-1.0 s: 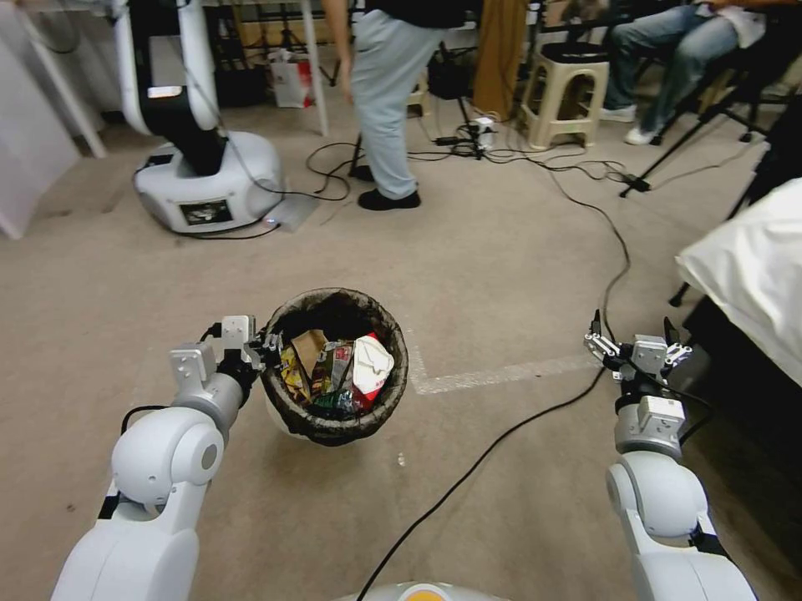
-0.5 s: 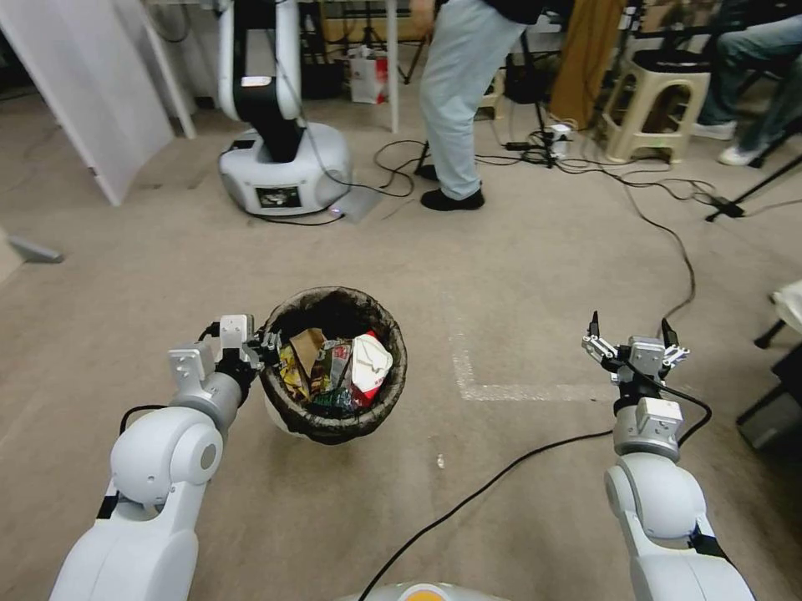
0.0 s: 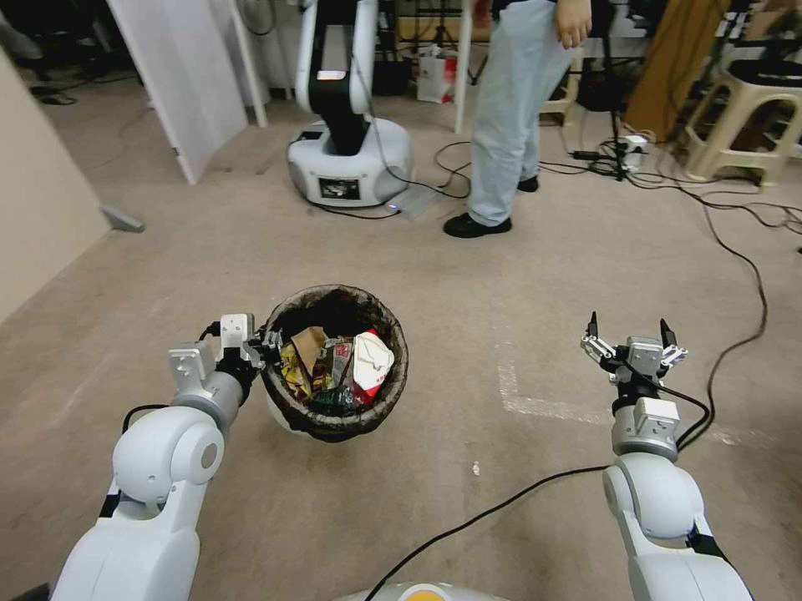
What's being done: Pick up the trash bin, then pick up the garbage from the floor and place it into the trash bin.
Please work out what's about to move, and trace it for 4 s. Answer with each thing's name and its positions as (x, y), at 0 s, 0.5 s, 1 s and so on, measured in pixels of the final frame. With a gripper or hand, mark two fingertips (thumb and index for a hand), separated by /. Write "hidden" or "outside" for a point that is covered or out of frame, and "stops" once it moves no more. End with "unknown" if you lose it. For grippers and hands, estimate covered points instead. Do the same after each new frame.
white trash bin with black liner: (335, 363) (328, 358) (333, 368) (333, 396) (330, 400) stops
human hand on the left: (559, 36)/(566, 48) (519, 34)/(524, 44) (530, 38)/(538, 50) (426, 43)/(435, 54) (250, 60)/(266, 70) (122, 58)/(141, 69) (78, 35)/(94, 48) outside outside
human hand on the right: outside (472, 29)/(479, 39) (457, 24)/(464, 31) (338, 35)/(347, 45) (323, 24)/(324, 34) (300, 22)/(295, 32) (272, 30)/(266, 40) outside outside
robot's left gripper: (275, 319)/(278, 319) (264, 319)/(267, 318) (269, 337)/(272, 336) (273, 366)/(275, 364) (272, 372)/(279, 368) (256, 366)/(286, 348) (220, 311)/(279, 300) (187, 315)/(255, 314) (192, 322)/(259, 322)

